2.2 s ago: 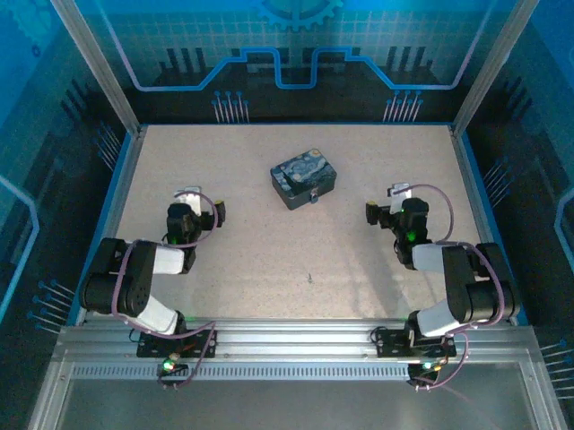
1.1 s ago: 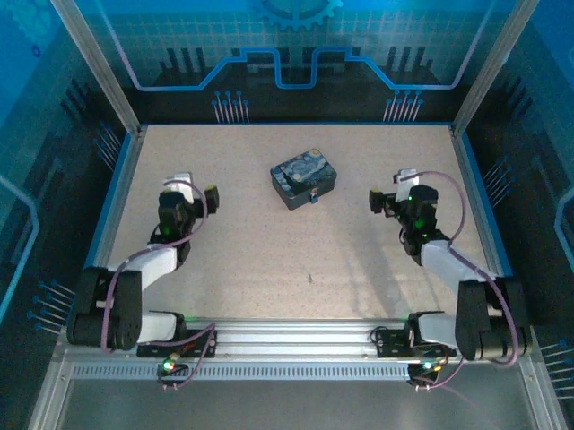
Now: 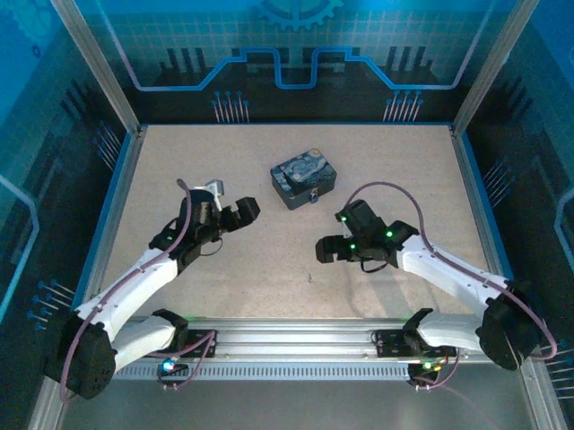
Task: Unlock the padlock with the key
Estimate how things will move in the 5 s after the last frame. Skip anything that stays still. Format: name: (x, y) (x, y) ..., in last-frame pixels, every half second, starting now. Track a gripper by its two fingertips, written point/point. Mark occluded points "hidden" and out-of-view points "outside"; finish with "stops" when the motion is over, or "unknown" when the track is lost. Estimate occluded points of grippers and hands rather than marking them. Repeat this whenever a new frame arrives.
small silver key: (310, 279) (310, 279) hidden hidden hidden hidden hidden hidden (281, 199) (274, 202) (274, 202)
robot's left gripper: (231, 215)/(255, 205) (249, 223)/(271, 213) (247, 224)/(270, 214) (247, 225)/(269, 214) (246, 225)/(269, 214) (246, 225)/(269, 214) (248, 218)/(270, 207) (260, 204)/(274, 183) (272, 209)/(273, 179) (278, 208)/(274, 179) (277, 206)/(274, 188)
robot's right gripper: (322, 252)/(349, 250) (304, 268)/(324, 264) (306, 281)/(317, 277) (309, 280)/(317, 278) (311, 281)/(317, 279) (313, 279)/(314, 279) (307, 256)/(307, 256) (296, 208)/(296, 208) (283, 196)/(283, 196) (273, 199)/(273, 199) (273, 200)/(273, 200)

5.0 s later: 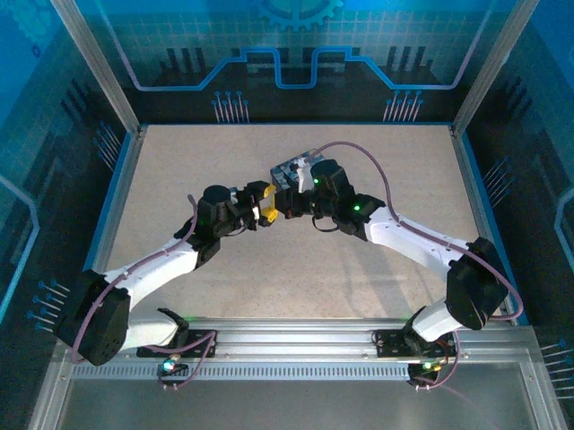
small silver key: (274, 202) (273, 202) (273, 202) (268, 184) (269, 171) stops
robot's left gripper: (277, 206)/(274, 188) (275, 203)/(274, 196) (274, 199)/(274, 198) (266, 172)/(266, 171) (269, 151)/(270, 151) stops
robot's right gripper: (273, 200)/(273, 200) (274, 198)/(274, 198) (275, 199)/(275, 199) (282, 191)/(291, 189) (272, 180)/(278, 176) (271, 176)/(276, 174) (271, 173)/(275, 171) stops

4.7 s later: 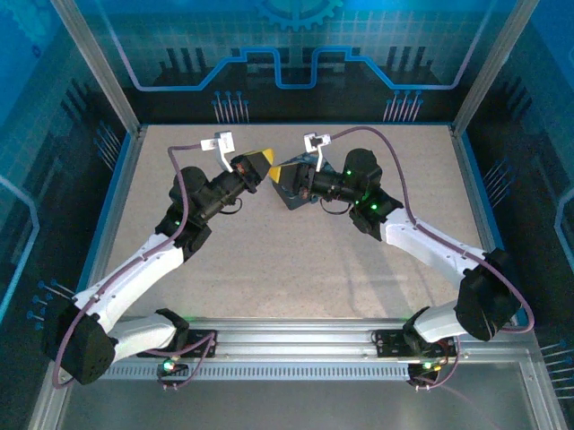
small silver key: (271, 168) (270, 170) (300, 176) (358, 190) (370, 203) hidden hidden hidden (355, 205) (329, 204) (304, 202)
blue patterned tin box: (303, 178) (303, 178) (303, 178) (303, 178) (303, 178) (302, 180) (298, 190) (296, 201) (296, 208) stops
small blue padlock: (314, 197) (314, 197) (314, 197) (314, 197) (314, 197) (312, 200) (301, 214) (292, 226) (289, 231) stops
robot's left gripper: (272, 151)/(272, 151) (269, 150)/(273, 151) (265, 153)/(281, 152) (305, 168)/(326, 171) (322, 169)/(342, 172) (322, 174)/(341, 178) (316, 185)/(334, 190) (306, 214)/(324, 221) (294, 215)/(313, 224) (262, 226)/(282, 224) (270, 224)/(289, 220)
robot's right gripper: (271, 171)/(271, 171) (271, 175)/(271, 175) (304, 178)/(304, 178) (364, 196)/(364, 196) (371, 210)/(371, 210) (375, 213)/(375, 213) (378, 214)/(378, 214) (371, 211)/(371, 211) (353, 211)/(353, 211) (316, 208)/(316, 208) (306, 207)/(306, 207)

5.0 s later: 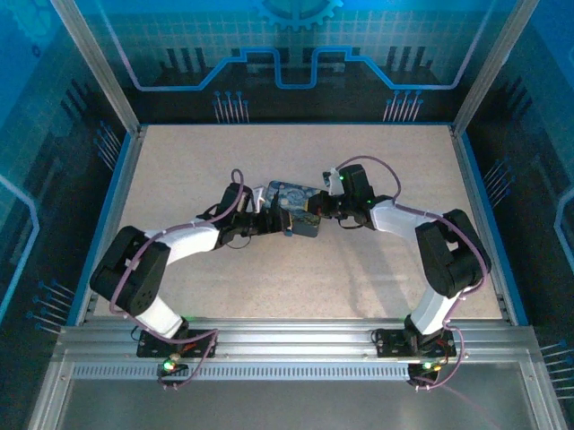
small silver key: (304, 202) (303, 206) (303, 206) (302, 206) (301, 207) (300, 207) (300, 207) (300, 207) (307, 211) (310, 216) (312, 222)
robot's left gripper: (270, 224)/(289, 220) (271, 218)/(290, 214) (273, 219)/(291, 216) (278, 227)/(293, 225) (283, 228)/(296, 229) (284, 227)/(296, 230) (287, 226)/(296, 227) (290, 225)/(296, 227) (292, 226)/(297, 226) stops
robot's right gripper: (306, 207)/(306, 207) (306, 209)/(306, 209) (305, 210)/(305, 210) (304, 210)/(304, 210) (302, 210)/(302, 210) (302, 210)/(302, 210) (301, 210)/(301, 210) (301, 210)/(301, 210) (309, 214)/(309, 214) (317, 230)/(317, 230) (316, 225)/(316, 225)

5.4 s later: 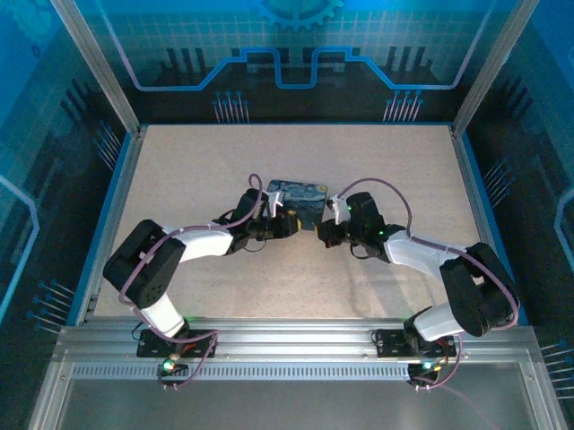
small silver key: (315, 227) (311, 229) (308, 231) (304, 234) (300, 228) (300, 225) (303, 232) (304, 232) (300, 228) stops
robot's right gripper: (317, 229)/(317, 229) (315, 225)/(315, 225) (315, 240)/(315, 240) (307, 238)/(307, 238) (304, 233)/(304, 233) stops

